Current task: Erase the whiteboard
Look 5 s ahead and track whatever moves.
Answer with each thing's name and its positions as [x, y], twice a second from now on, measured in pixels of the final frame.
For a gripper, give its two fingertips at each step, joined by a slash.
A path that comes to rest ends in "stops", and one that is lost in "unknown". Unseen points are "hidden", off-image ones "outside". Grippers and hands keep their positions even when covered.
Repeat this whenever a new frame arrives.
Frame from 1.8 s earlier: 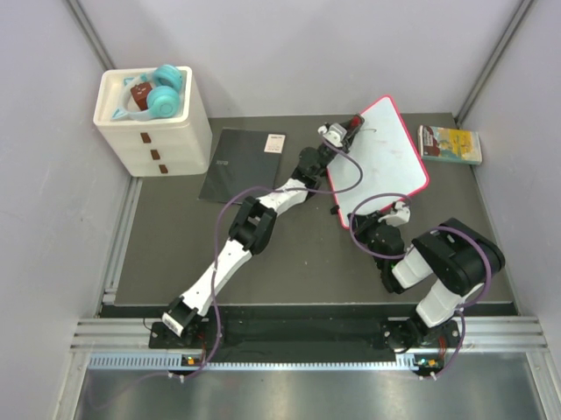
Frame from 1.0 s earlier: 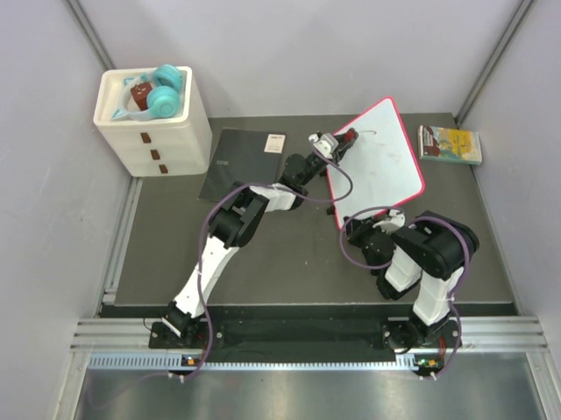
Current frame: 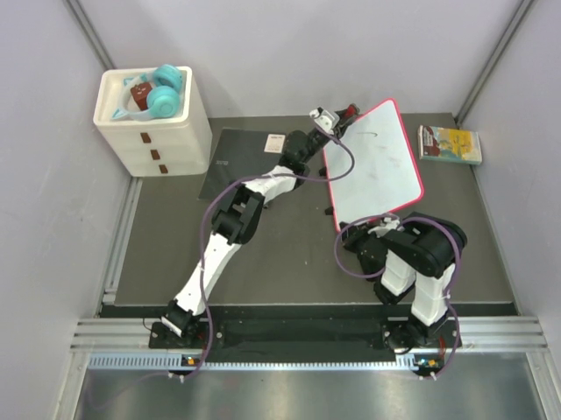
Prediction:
red eraser: [352, 111] [375, 121] [382, 125] [363, 123] [362, 127] [362, 132] [349, 126] [325, 128] [312, 130] [315, 153] [316, 158]
robot's left gripper: [351, 111]/[354, 113] [376, 124]/[379, 127] [385, 124]/[388, 127] [358, 121]/[361, 123] [363, 125]/[366, 128] [361, 132]/[364, 135] [348, 119]/[351, 122] [324, 125]/[328, 128] [313, 129]/[317, 132] [316, 154]/[318, 156] [317, 158]/[320, 161]
robot's right gripper: [342, 227]/[342, 227] [340, 229]/[341, 229] [340, 230]/[340, 230] [338, 230]/[339, 231] [321, 247]/[321, 247] [315, 254]/[315, 254] [314, 255]/[314, 255] [298, 277]/[299, 277] [332, 262]/[356, 260] [359, 259]/[384, 264] [349, 240]/[373, 245]

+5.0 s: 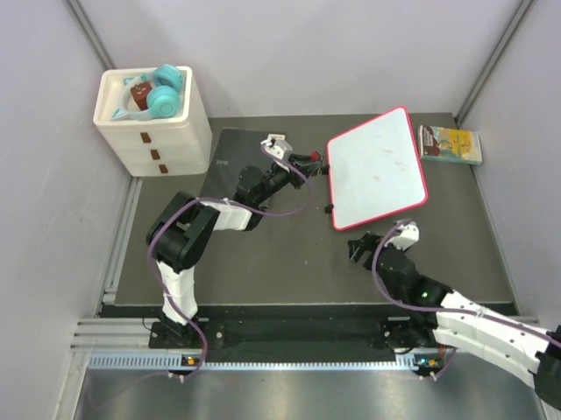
red eraser: [316, 157] [318, 163] [319, 167] [319, 170] [321, 177] [322, 174] [304, 180] [298, 182] [298, 182] hidden hidden
robot's left gripper: [317, 158]/[320, 161] [320, 166]/[322, 168] [320, 169]/[322, 171] [320, 171]/[322, 174] [322, 179]/[325, 182] [323, 176]/[325, 178] [306, 171]/[310, 171] [292, 180]/[308, 180] [292, 179]/[293, 179] [321, 191]/[321, 191] [334, 203]/[334, 203]
robot's right gripper: [351, 240]/[375, 246] [338, 228]/[361, 232] [338, 220]/[358, 226] [341, 215]/[359, 222] [342, 215]/[361, 222] [342, 217]/[364, 223] [334, 230]/[357, 234] [339, 231]/[361, 235] [341, 235]/[364, 239] [346, 231]/[369, 236] [353, 231]/[376, 236]

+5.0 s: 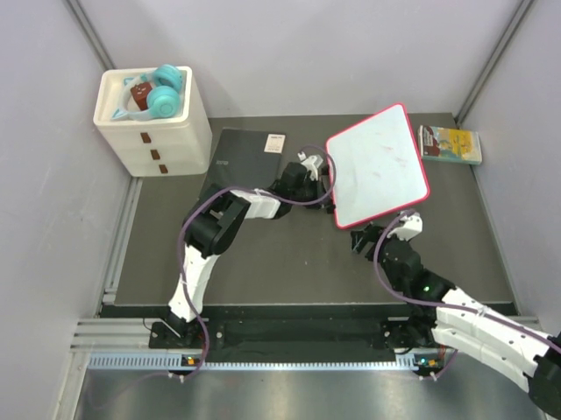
robot's left gripper: [334, 203]/[334, 203] [351, 220]/[351, 220] [357, 224]/[357, 224] [336, 210]/[336, 210] [268, 196]/[286, 197] [252, 190]/[274, 192] [246, 193]/[269, 194] [238, 194]/[261, 194] [238, 195]/[261, 194] [238, 201]/[255, 193] unknown
robot's right gripper: [353, 231]/[376, 236] [360, 227]/[384, 232] [363, 227]/[387, 232] [376, 182]/[407, 187] [402, 148]/[438, 154] [401, 158]/[429, 165] [402, 176]/[424, 187] [406, 182]/[429, 193] [405, 184]/[429, 194] [404, 191]/[428, 200] unknown

